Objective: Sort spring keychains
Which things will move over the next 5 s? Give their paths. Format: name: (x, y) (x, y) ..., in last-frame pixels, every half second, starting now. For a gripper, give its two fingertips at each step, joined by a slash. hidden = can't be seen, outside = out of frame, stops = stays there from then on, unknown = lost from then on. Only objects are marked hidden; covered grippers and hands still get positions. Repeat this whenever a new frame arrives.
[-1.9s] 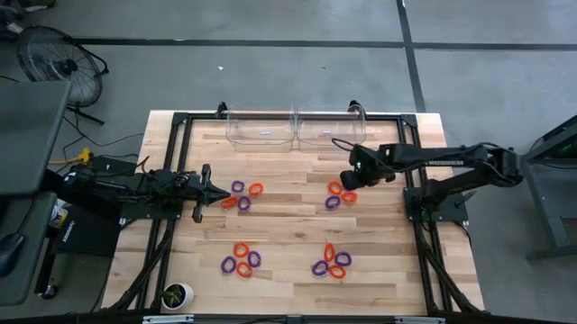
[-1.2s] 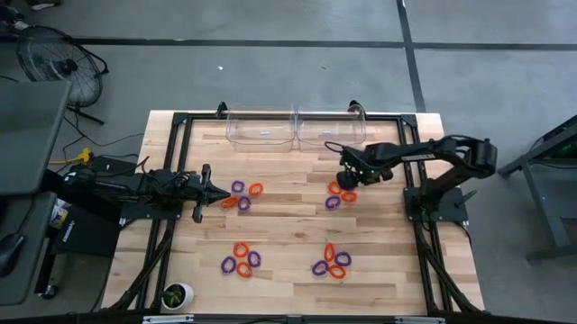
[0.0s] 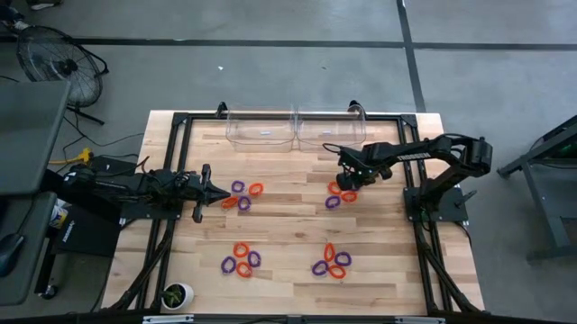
robot's right gripper: (357, 187)/(358, 187) (358, 186)/(358, 186) (350, 171)/(350, 171) (349, 139)/(350, 139) (346, 135)/(346, 135) (345, 134)/(351, 131) (338, 146)/(346, 141) (338, 171)/(344, 165) (333, 192)/(337, 185) (328, 192)/(334, 186) (328, 194)/(335, 188)

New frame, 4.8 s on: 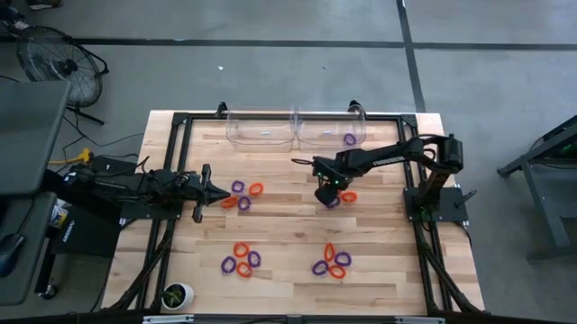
robot's right gripper: (329, 194)/(335, 187) (330, 193)/(334, 189) (333, 191)/(333, 191) (325, 186)/(325, 186) (302, 158)/(302, 158) (277, 137)/(277, 137) (274, 132)/(276, 130) (279, 132)/(284, 126) (294, 150)/(298, 141) (306, 175)/(307, 166) (329, 203)/(327, 194)

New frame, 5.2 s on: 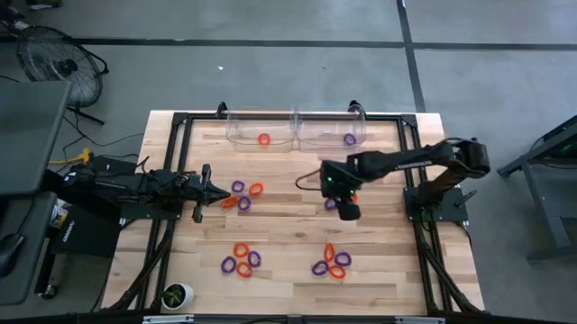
robot's right gripper: (335, 209)/(332, 200) (338, 210)/(334, 200) (339, 210)/(333, 201) (337, 212)/(331, 204) (336, 209)/(335, 209) (333, 204)/(333, 203) (326, 190)/(326, 190) (324, 173)/(324, 173) (332, 158)/(332, 158) (339, 136)/(339, 136) (341, 135)/(343, 134)

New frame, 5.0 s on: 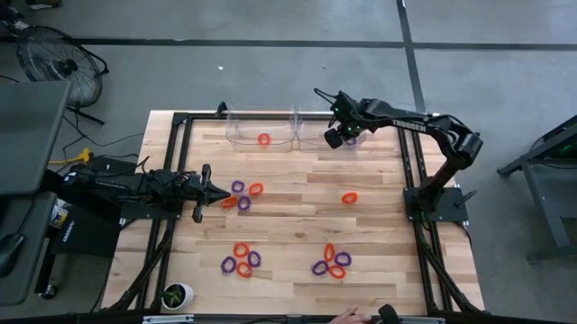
orange spring keychain: (350, 198) (350, 198) (350, 198) (350, 198) (350, 198) (350, 198) (350, 198) (350, 198) (347, 197) (330, 188) (307, 169)
robot's right gripper: (341, 135)/(343, 134) (338, 137)/(345, 133) (332, 149)/(340, 143) (344, 177)/(351, 170) (355, 193)/(357, 183) (354, 200)/(352, 190) (351, 200)/(349, 190) (351, 200)/(350, 196) (349, 198)/(349, 198) (330, 187)/(330, 187) (313, 165)/(313, 165)

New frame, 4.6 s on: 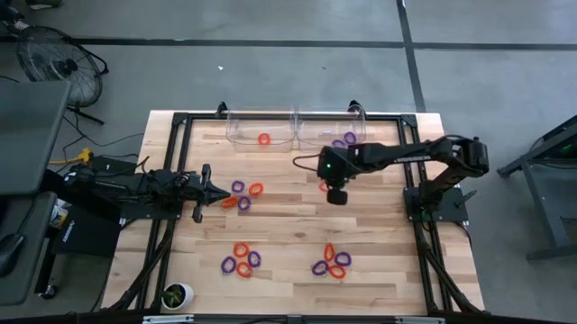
orange spring keychain: (325, 185) (303, 165) (280, 144) hidden hidden hidden hidden (272, 138) stops
robot's right gripper: (325, 183)/(325, 183) (309, 161)/(309, 161) (282, 141)/(282, 141) (269, 128)/(269, 128) (272, 126)/(275, 124) (267, 130)/(273, 125) (259, 156)/(261, 149) (280, 185)/(281, 177) (298, 202)/(300, 194) (315, 226)/(317, 217) (344, 243)/(347, 234)

